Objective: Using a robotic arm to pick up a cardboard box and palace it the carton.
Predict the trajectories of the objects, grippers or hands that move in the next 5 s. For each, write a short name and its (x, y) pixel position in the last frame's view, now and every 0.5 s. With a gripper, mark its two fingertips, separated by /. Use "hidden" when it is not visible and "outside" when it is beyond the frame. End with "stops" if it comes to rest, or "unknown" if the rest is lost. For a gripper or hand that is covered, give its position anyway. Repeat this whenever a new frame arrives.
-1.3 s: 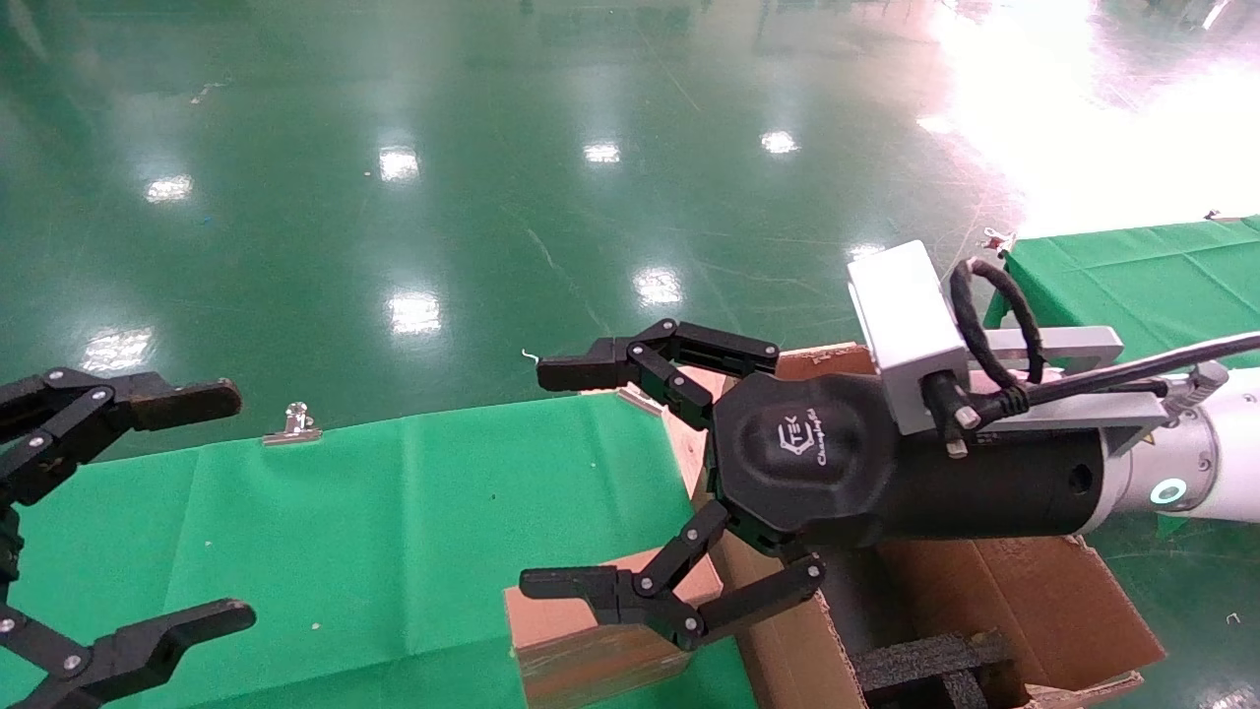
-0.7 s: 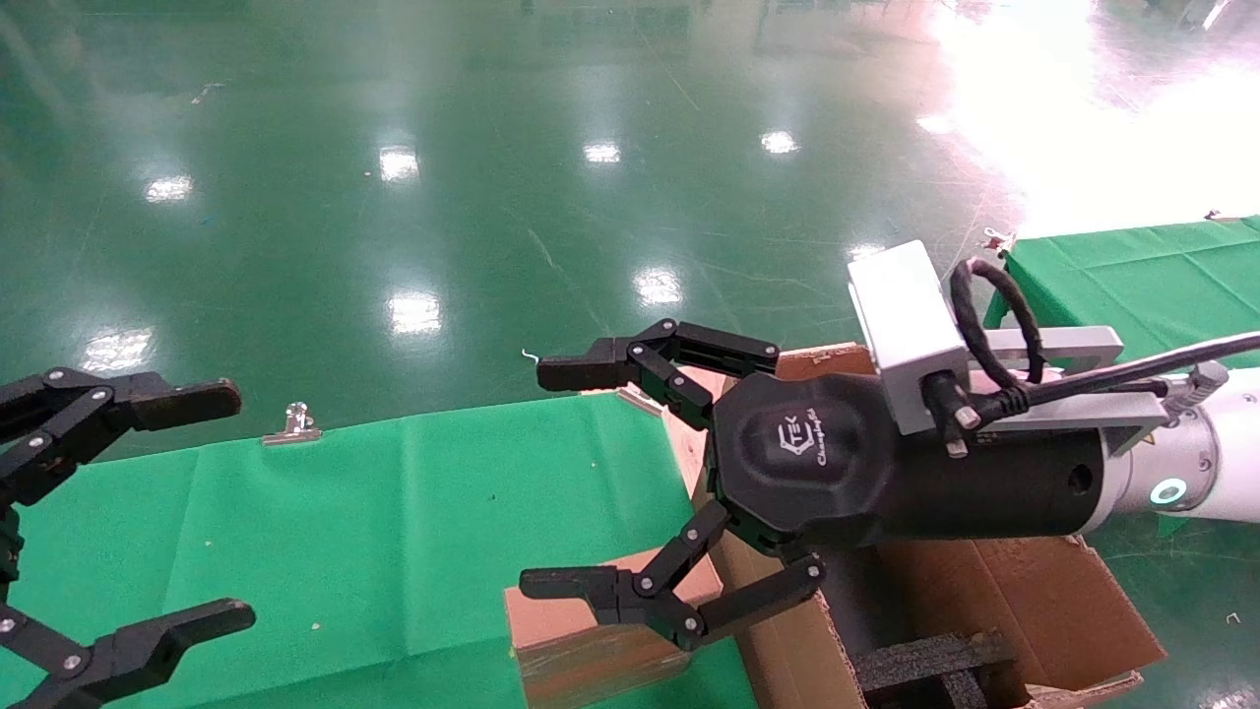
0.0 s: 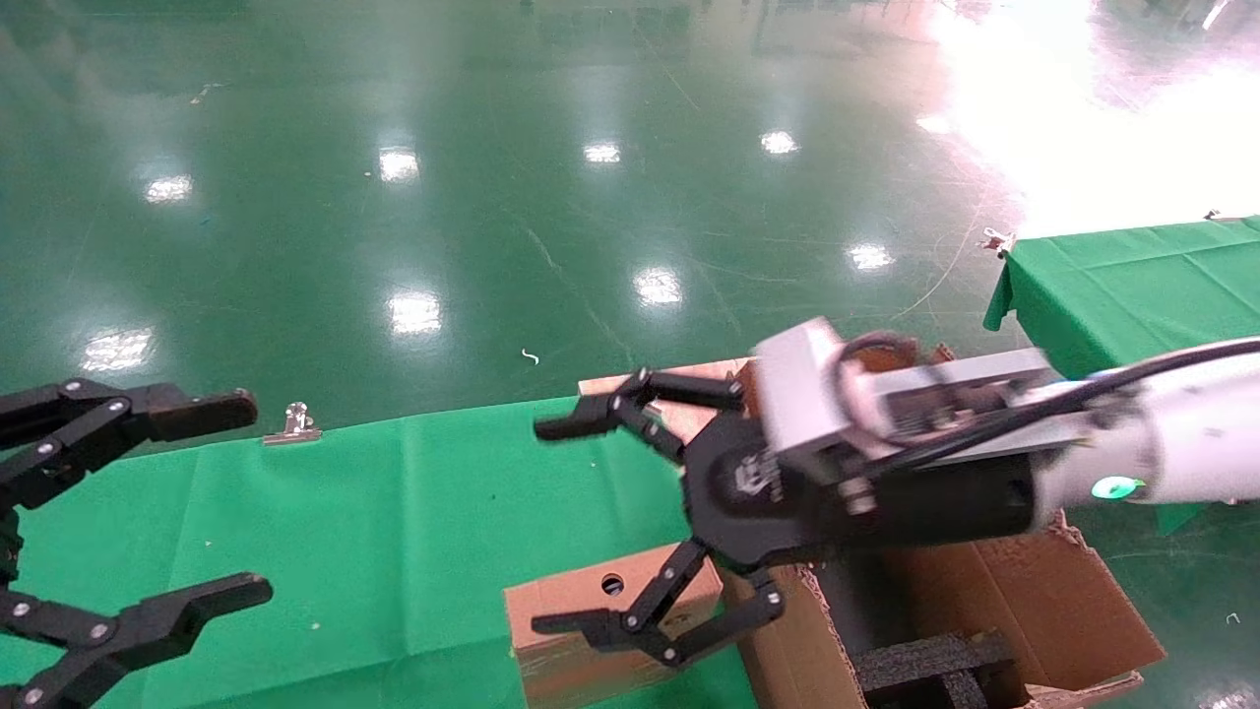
small cardboard box: (608, 628) (608, 628) (608, 628) (608, 628) (608, 628) (608, 632) (602, 601) (576, 471) (619, 364) (784, 367) (949, 370)
robot's left gripper: (55, 694)/(45, 495) (85, 645)/(76, 518) (100, 595)/(96, 553) (100, 579)/(100, 567) (99, 593)/(96, 554) (85, 642)/(77, 519) (55, 692)/(45, 495) (43, 707)/(34, 489) stops
robot's right gripper: (528, 612)/(527, 464) (562, 645)/(545, 530) (601, 659)/(569, 560) (625, 658)/(583, 569) (624, 657)/(583, 571) (616, 651)/(583, 584) (601, 630)/(584, 594) (562, 486)/(549, 455) (561, 362)/(548, 327) (710, 312)/(702, 279) (898, 352)/(894, 322)

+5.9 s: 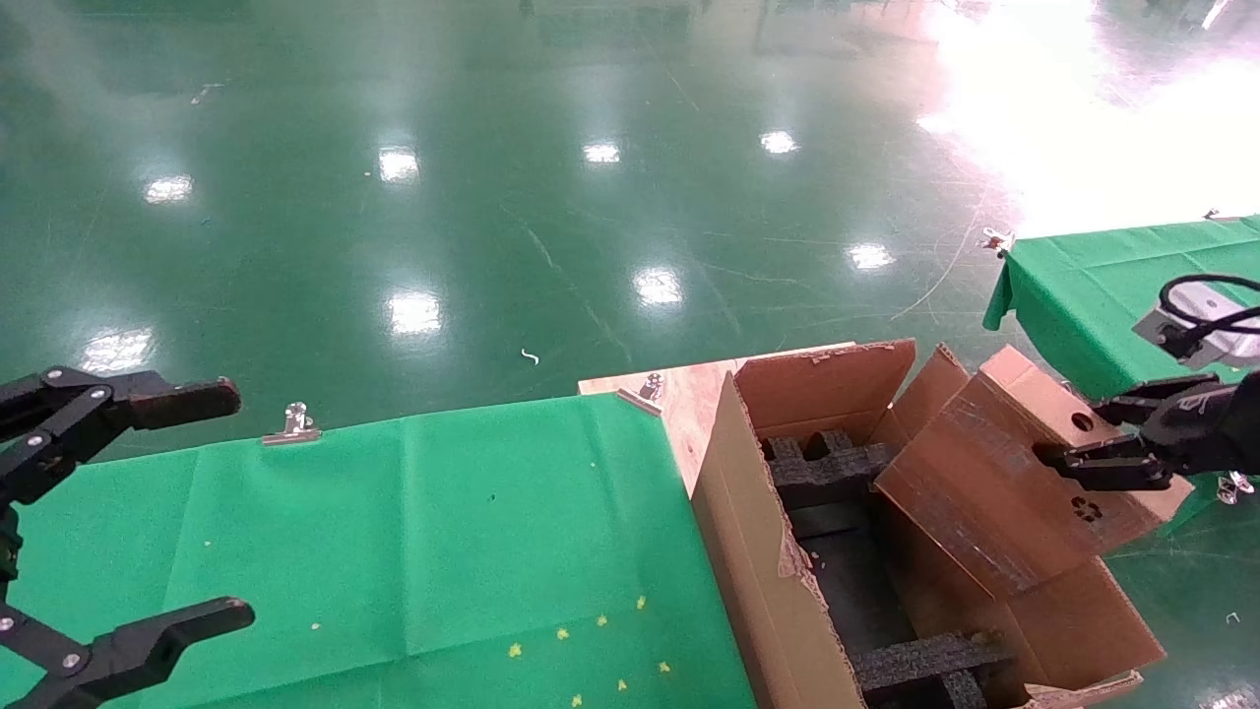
small cardboard box: (1028, 473) (1008, 475) (1002, 475) (1005, 484) (996, 497) (983, 509) (971, 522) (961, 540) (967, 520) (959, 540) (951, 551)
robot's right gripper: (994, 441)/(1006, 422) (999, 452)/(1016, 441) (995, 452)/(1012, 440) (990, 461)/(1009, 451) (987, 462)/(1008, 454) (969, 471)/(989, 463) (947, 493)/(966, 486) (935, 516)/(952, 509) (942, 500)/(956, 494) (936, 518)/(950, 512) (921, 542)/(935, 536)

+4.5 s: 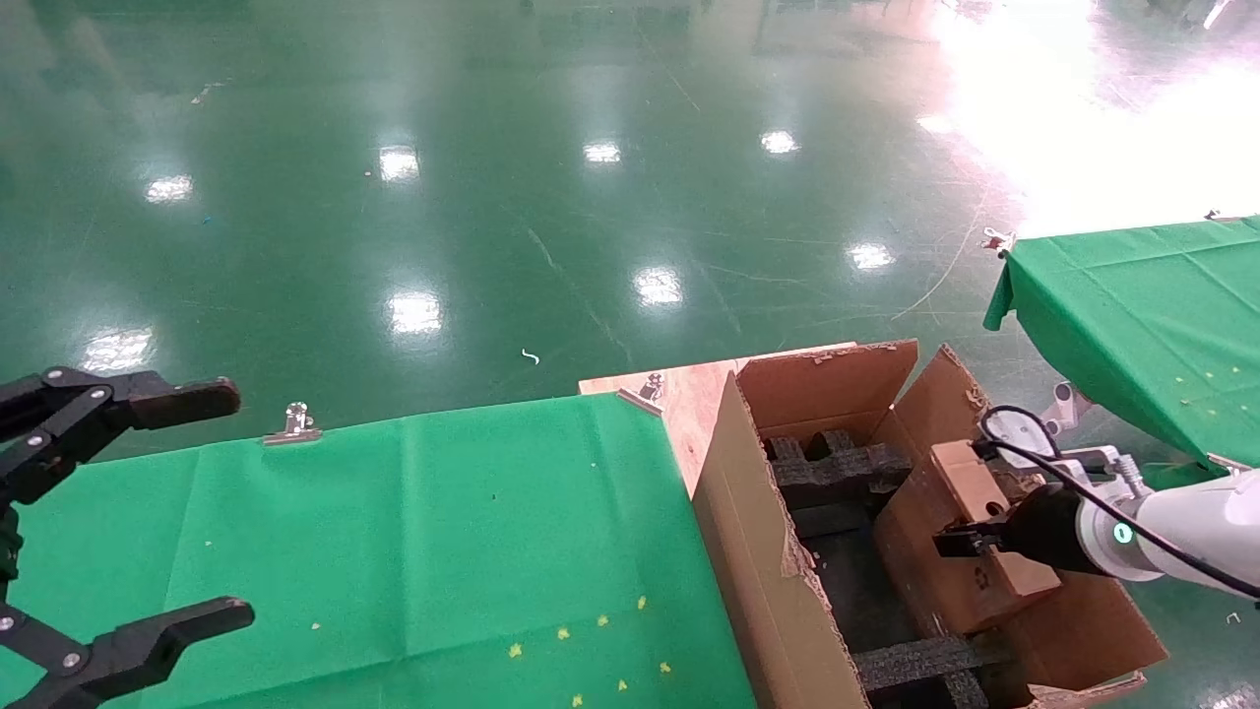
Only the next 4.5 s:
small cardboard box: (959, 540) (951, 551) (947, 558) (941, 557) (924, 557) (911, 561) stops
robot's right gripper: (936, 518)/(950, 512) (921, 542)/(935, 536) (913, 552)/(926, 546) (911, 551)/(931, 542) (904, 536)/(945, 517) (865, 421)/(924, 399) (786, 302)/(850, 290) (772, 301)/(835, 290) (716, 358)/(774, 337) (632, 428)/(682, 388)

